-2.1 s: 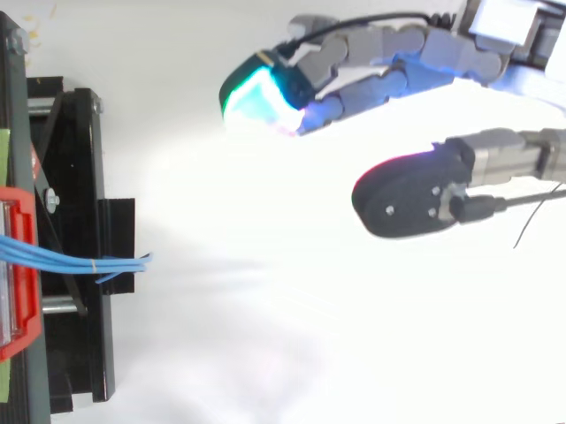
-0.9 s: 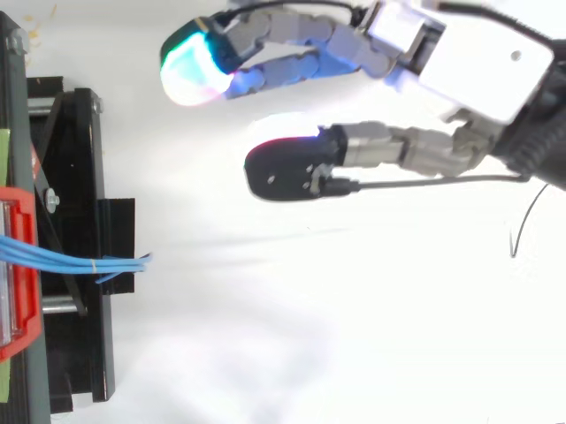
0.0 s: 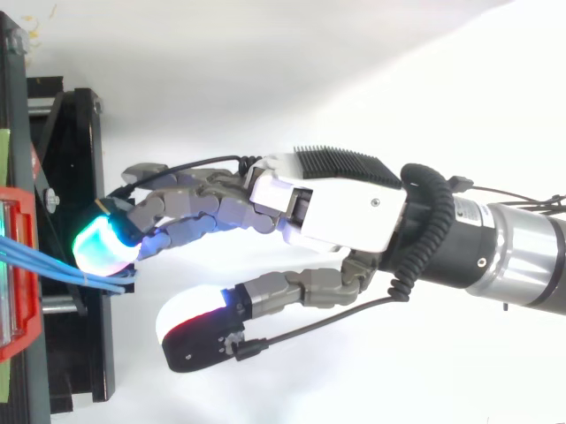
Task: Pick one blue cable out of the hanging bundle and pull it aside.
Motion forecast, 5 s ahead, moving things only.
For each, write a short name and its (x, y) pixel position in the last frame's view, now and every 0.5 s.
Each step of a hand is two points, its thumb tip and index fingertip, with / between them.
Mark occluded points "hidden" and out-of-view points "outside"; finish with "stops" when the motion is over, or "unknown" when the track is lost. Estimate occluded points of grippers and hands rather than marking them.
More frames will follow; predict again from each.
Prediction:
blue cable: (71, 269) (76, 265) (77, 272) (77, 279) (78, 286) (78, 288) (79, 294) (94, 298) (102, 287) (125, 277) (110, 244)
blue cable: (65, 272) (71, 269) (71, 276) (71, 283) (71, 290) (71, 291) (71, 297) (76, 299) (75, 291) (80, 273) (82, 251)
blue cable with yellow band: (64, 277) (71, 273) (70, 280) (70, 288) (69, 295) (69, 297) (66, 303) (72, 304) (72, 298) (76, 287) (78, 263)
robot hand with glowing fingertips: (171, 325)/(97, 256) (168, 309)/(101, 254) (158, 327)/(97, 274) (148, 345)/(93, 294) (138, 362)/(88, 314) (128, 362)/(87, 320) (126, 364)/(84, 337) (139, 367)/(100, 346) (132, 338)/(118, 336) (142, 343)/(128, 322) (146, 297)/(141, 291)

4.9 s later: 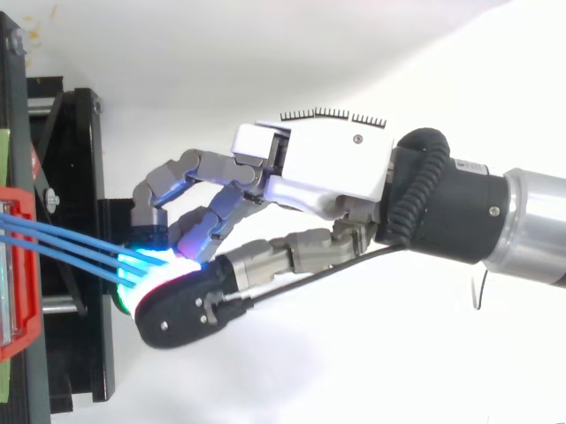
blue cable: (110, 246) (113, 232) (116, 218) (117, 208) (134, 207) (131, 210) (133, 213) (152, 200) (130, 194) (124, 174) (125, 150)
blue cable: (81, 251) (86, 250) (91, 250) (78, 246) (71, 238) stops
robot hand with glowing fingertips: (143, 297)/(140, 295) (159, 298)/(144, 277) (174, 298)/(148, 258) (153, 243)/(147, 244) (143, 210)/(151, 239) (141, 215)/(152, 234) (144, 225)/(152, 233) (154, 242)/(154, 235) (149, 231)/(152, 232) (144, 196)/(150, 197) (139, 156)/(147, 153)

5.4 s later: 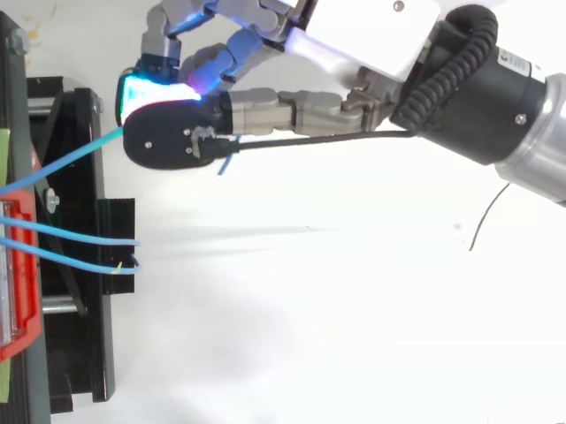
blue cable: (126, 131) (131, 146) (131, 171) (159, 223) (141, 229) (124, 235) (127, 233) (137, 234) (157, 232) (160, 229) (160, 224)
robot hand with glowing fingertips: (136, 124)/(145, 118) (136, 134)/(143, 120) (136, 163)/(140, 148) (149, 214)/(154, 208) (145, 238)/(140, 222) (141, 263)/(126, 235) (140, 257)/(129, 235) (138, 253)/(128, 235) (134, 244)/(126, 231) (137, 246)/(132, 230) (151, 242)/(153, 227)

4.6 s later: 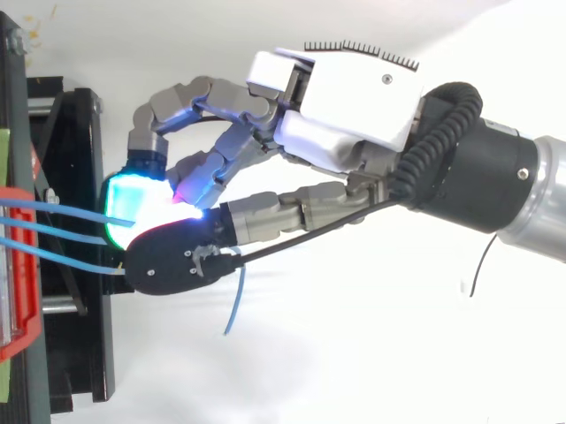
blue cable: (157, 229) (161, 223) (164, 228) (177, 206) stops
robot hand with glowing fingertips: (138, 247)/(134, 230) (154, 240)/(157, 226) (163, 248)/(166, 231) (188, 225)/(192, 204) (190, 223)/(195, 200) stops

